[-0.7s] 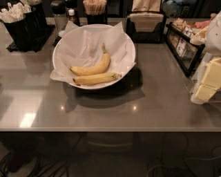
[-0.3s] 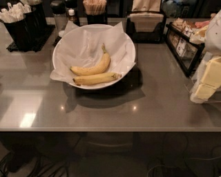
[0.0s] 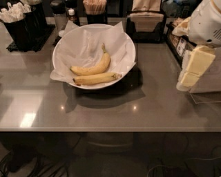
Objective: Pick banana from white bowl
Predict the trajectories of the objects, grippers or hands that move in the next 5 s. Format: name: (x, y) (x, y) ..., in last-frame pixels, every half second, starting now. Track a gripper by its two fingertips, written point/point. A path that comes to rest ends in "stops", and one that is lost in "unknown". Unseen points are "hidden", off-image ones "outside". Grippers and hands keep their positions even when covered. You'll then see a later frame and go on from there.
robot gripper: (182, 88)/(173, 33) (148, 74)/(133, 27) (134, 70)/(117, 27) (132, 71)/(116, 28) (127, 68)/(117, 37) (119, 67)/(115, 48) (114, 68)/(110, 52) (110, 68)/(105, 53) (109, 71)/(105, 56) (109, 75)/(105, 60) (108, 78)/(106, 64)

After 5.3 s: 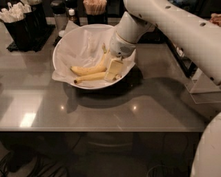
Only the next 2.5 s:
yellow banana: (97, 77) (99, 76) (100, 76) (102, 71) (106, 58) (109, 44)
robot gripper: (108, 80)/(106, 66) (108, 79)/(107, 67) (108, 78)/(107, 68) (109, 74)/(108, 64) (112, 62)/(110, 50) (115, 50)/(112, 37)

